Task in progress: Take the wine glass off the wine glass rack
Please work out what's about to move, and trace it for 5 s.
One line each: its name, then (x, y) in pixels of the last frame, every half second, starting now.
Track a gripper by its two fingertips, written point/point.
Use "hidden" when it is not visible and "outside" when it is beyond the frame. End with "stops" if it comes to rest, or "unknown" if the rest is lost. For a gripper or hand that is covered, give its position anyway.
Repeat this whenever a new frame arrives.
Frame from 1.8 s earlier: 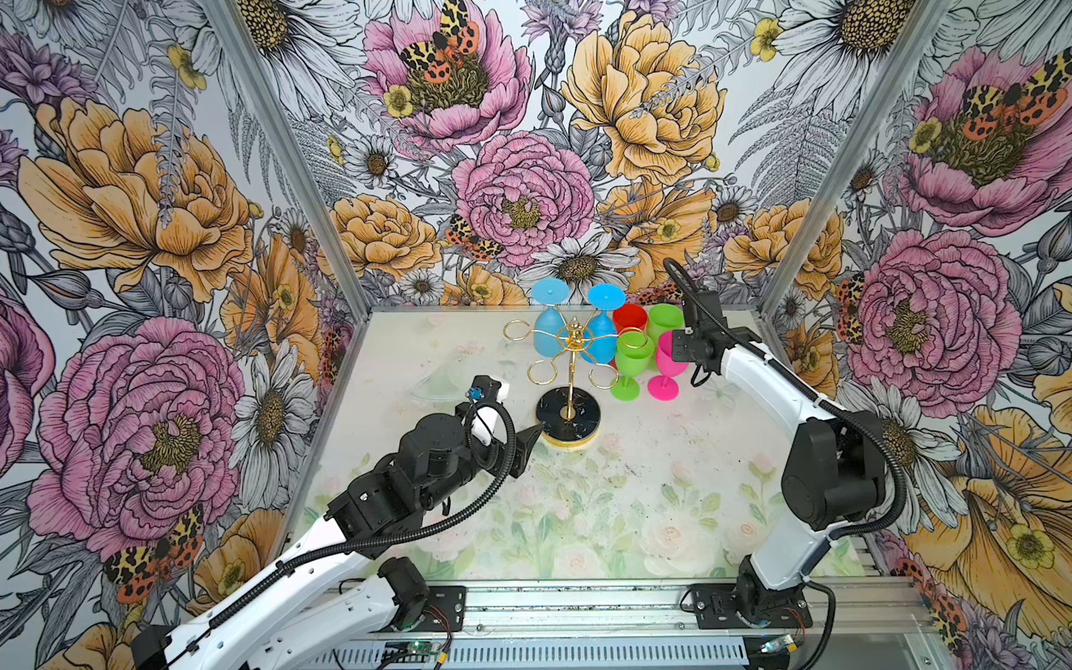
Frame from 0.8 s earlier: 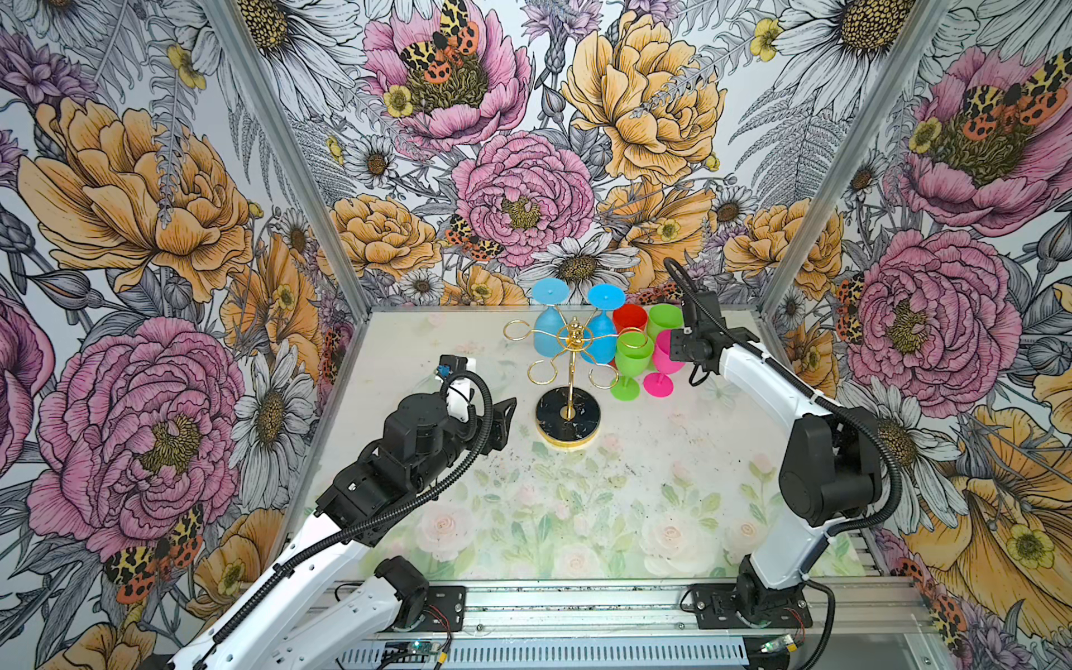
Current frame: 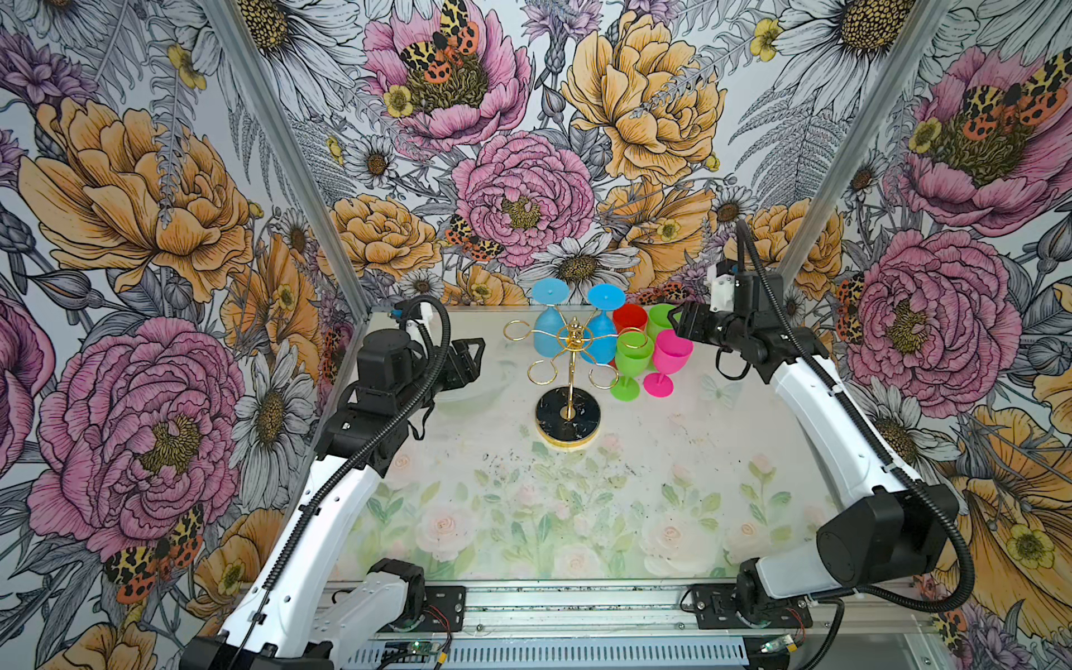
bright blue wine glass: (603, 325) (603, 325) (603, 325) (603, 325) (603, 327) (597, 328) (587, 327) (580, 324) stops
light blue wine glass: (549, 318) (549, 318) (549, 318) (549, 318) (549, 318) (543, 319) (532, 322) (524, 324) stops
robot's left gripper: (454, 350)/(483, 343) (484, 332)/(500, 321) (499, 326)/(509, 317) (509, 328)/(515, 322) (511, 327)/(513, 326) (504, 328)/(505, 326) (493, 335)/(494, 334) (487, 335)/(491, 330) (473, 339)/(486, 327) (446, 353)/(471, 343) (437, 367)/(466, 360)
robot's right gripper: (669, 314)/(694, 320) (648, 316)/(664, 322) (641, 328)/(654, 334) (633, 338)/(641, 342) (635, 340)/(637, 341) (628, 340)/(630, 341) (615, 337)/(620, 340) (623, 320)/(633, 327) (620, 296)/(632, 303) (601, 289)/(613, 297) (587, 290)/(595, 296)

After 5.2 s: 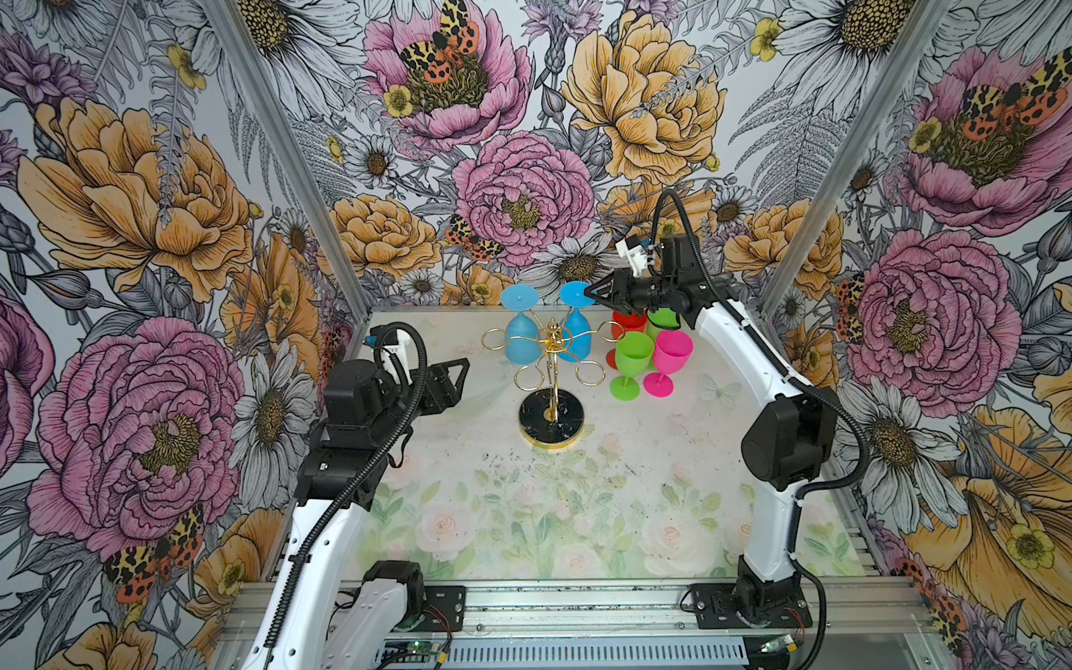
bright blue wine glass: (576, 322) (580, 313) (581, 309) (576, 310) (583, 317) (606, 309) (634, 305) (654, 337) (641, 401) (609, 437) (595, 434)
robot's left gripper: (436, 369)/(467, 363) (436, 373)/(467, 367) (436, 373)/(467, 368) (435, 373)/(466, 367) (434, 374)/(466, 368) (435, 374)/(469, 369) (445, 375)/(477, 372) (470, 369)/(492, 369) (515, 398)/(526, 405) (552, 427)/(559, 432) (569, 438)/(574, 442)
robot's right gripper: (587, 291)/(593, 295) (589, 290)/(591, 292) (587, 285)/(588, 286) (583, 289)/(583, 289) (586, 299)/(586, 299) (601, 298)/(602, 299) (639, 287)/(639, 287) (685, 315)/(685, 316) (652, 396)/(653, 396) (611, 436)/(612, 436) (599, 431)/(600, 430)

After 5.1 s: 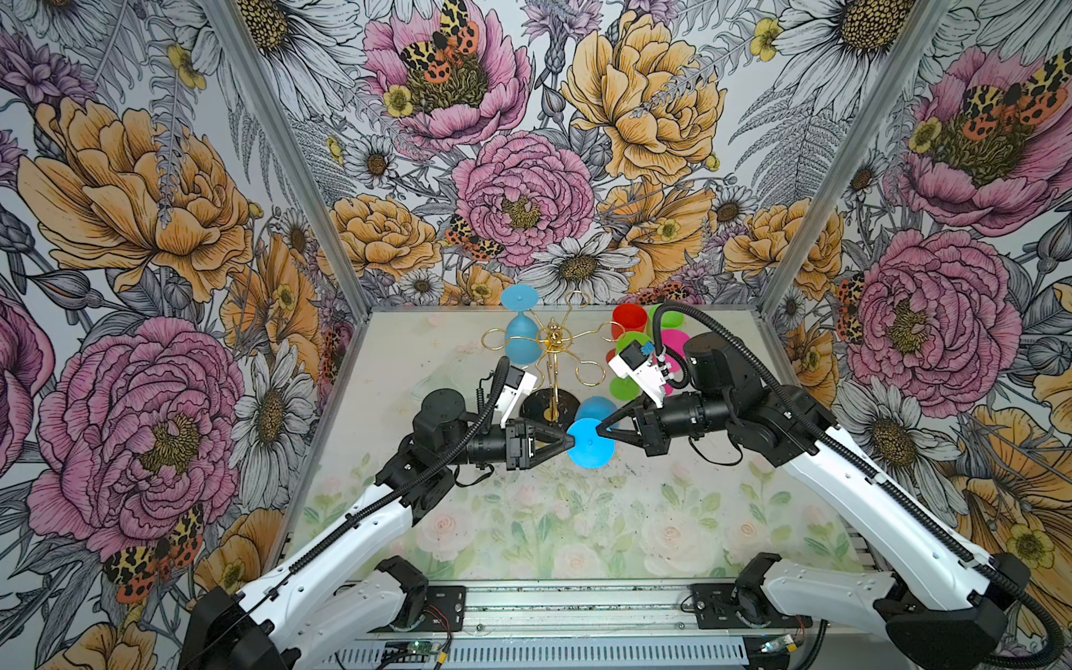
bright blue wine glass: (593, 432) (592, 437) (589, 442) (586, 446) (582, 451) (585, 454) (590, 455) (591, 450) (593, 446) (615, 425) (640, 399)
robot's left gripper: (570, 439)/(574, 443) (582, 448)/(583, 450) (584, 448)/(584, 449) (596, 473)/(597, 475) (581, 500)/(581, 502) (570, 503)/(570, 505) (567, 500)/(566, 502) (566, 489)/(565, 490) (566, 482)/(562, 500) (545, 449)/(565, 486) (482, 409)/(522, 428)
robot's right gripper: (599, 429)/(599, 429) (598, 432)/(598, 431) (605, 428)/(610, 423) (632, 405)/(650, 404) (628, 400)/(649, 402) (618, 399)/(638, 402) (608, 405)/(621, 405) (608, 411)/(612, 411) (613, 410)/(614, 410) (647, 392)/(647, 392) (663, 373)/(664, 373)

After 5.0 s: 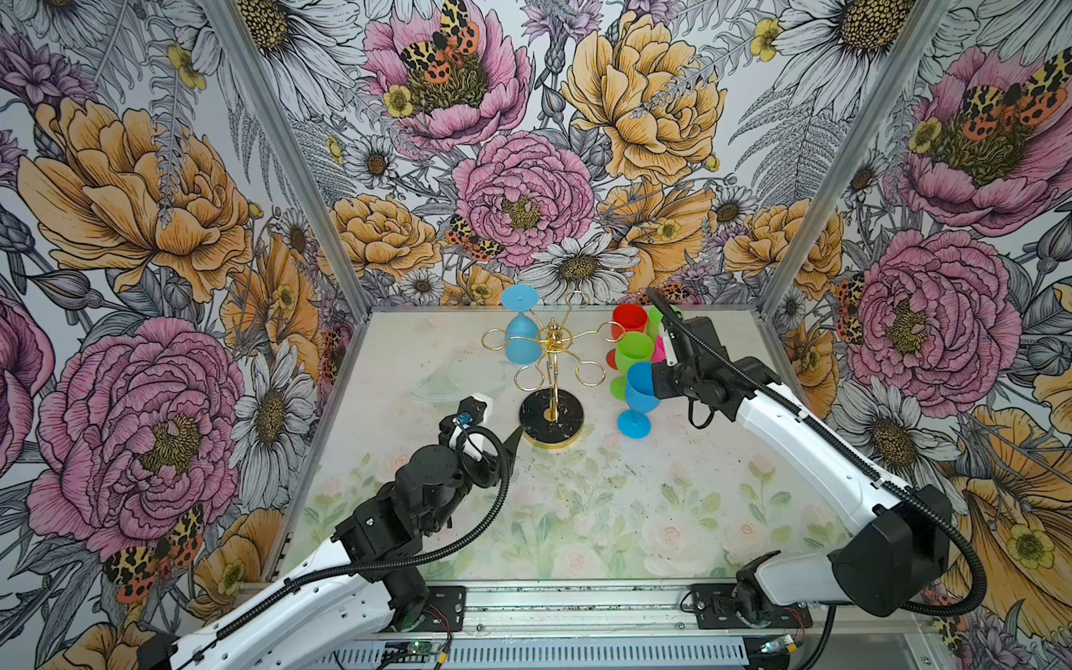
robot's left gripper: (482, 409)/(522, 427) (465, 406)/(506, 417) (464, 400)/(505, 411) (462, 399)/(504, 410) (462, 398)/(504, 409) (448, 380)/(490, 386) (434, 335)/(467, 330) (466, 311)/(482, 301) (494, 299)/(503, 291) (504, 299)/(511, 292) (513, 302)/(518, 297)
robot's right gripper: (663, 373)/(664, 373) (658, 371)/(659, 371) (655, 372)/(656, 371) (653, 372)/(654, 372) (647, 373)/(659, 372) (647, 362)/(681, 360) (637, 371)/(668, 368) (639, 390)/(667, 383) (643, 396)/(672, 388) stops

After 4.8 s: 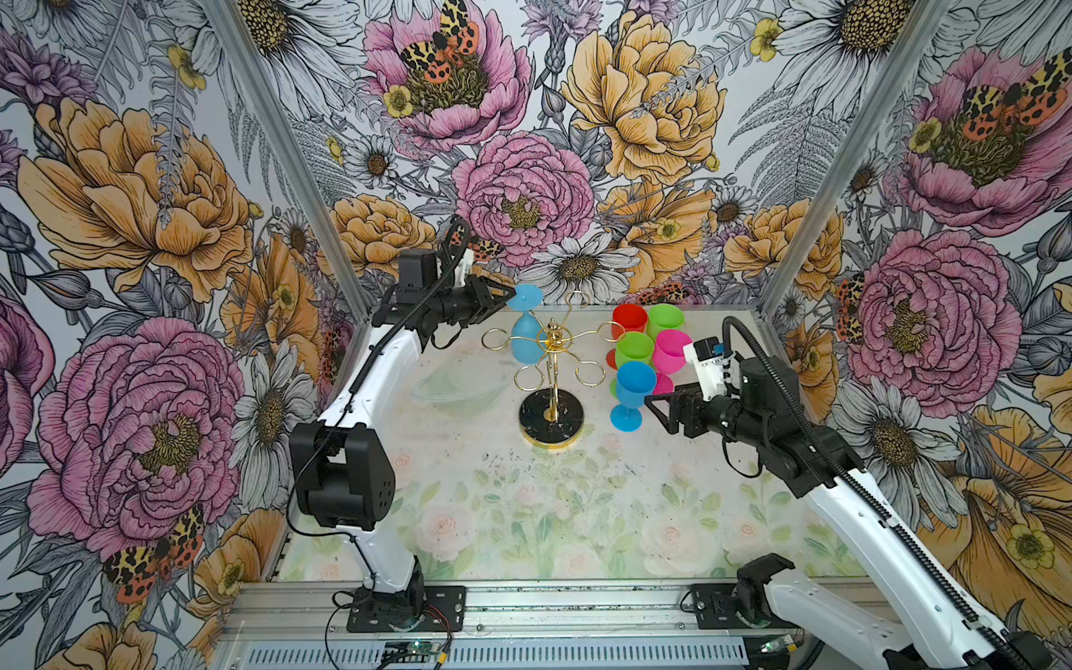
light blue wine glass: (526, 325) (524, 323) (521, 323) (512, 323) (508, 321) (513, 318) (521, 318) (528, 317) (521, 305) (492, 304) (453, 327)
robot's left gripper: (509, 300)/(516, 292) (514, 299)/(517, 296) (511, 298)/(513, 296) (505, 299)/(508, 296) (504, 297)/(506, 295) (512, 297)/(513, 297) (520, 298)/(521, 298) (526, 296)/(527, 295) (524, 280)/(525, 280) (497, 277)/(497, 276) (456, 306)/(457, 306)

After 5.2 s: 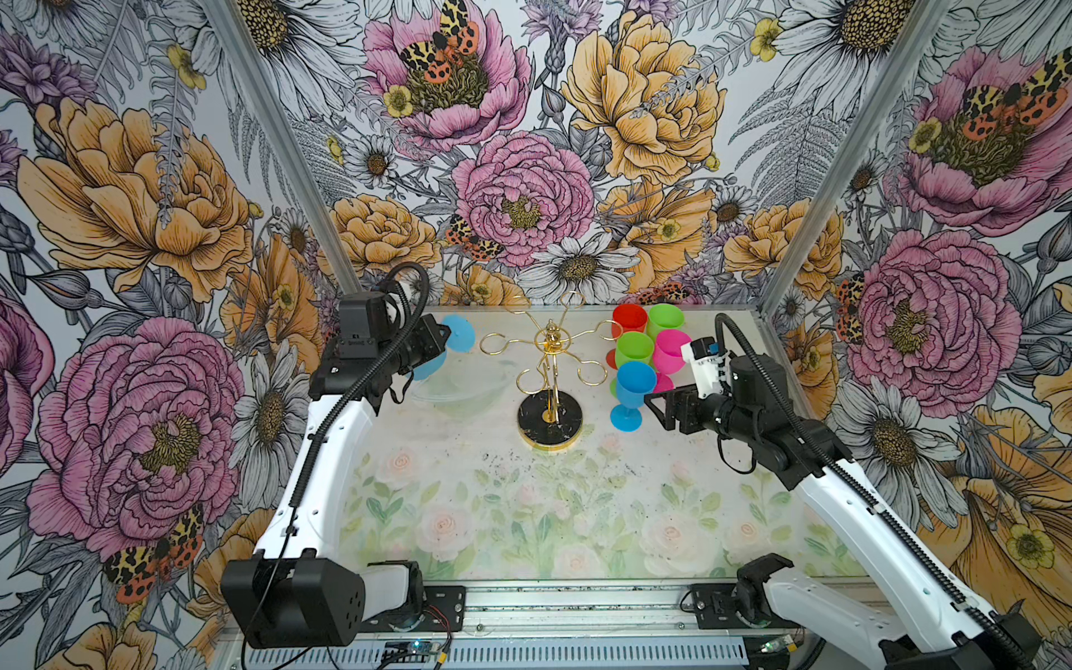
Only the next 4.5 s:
light blue wine glass: (439, 345) (451, 410) (506, 461) (558, 471) (585, 464) (588, 457) (587, 457) (590, 453) (591, 451) (598, 446)
robot's left gripper: (447, 331)/(449, 331) (461, 408)/(463, 408) (513, 460)/(514, 461) (564, 493)/(564, 494) (588, 502)/(588, 504) (585, 511)/(584, 513) (574, 506)/(573, 508) (570, 500)/(569, 502) (568, 494)/(568, 495) (570, 480)/(565, 501)
robot's right gripper: (646, 398)/(675, 392) (645, 394)/(675, 392) (642, 394)/(672, 393) (637, 396)/(666, 396) (635, 392)/(662, 394) (620, 409)/(646, 410) (610, 412)/(632, 412) (608, 416)/(625, 416) (611, 417)/(614, 417) (617, 416)/(617, 416)

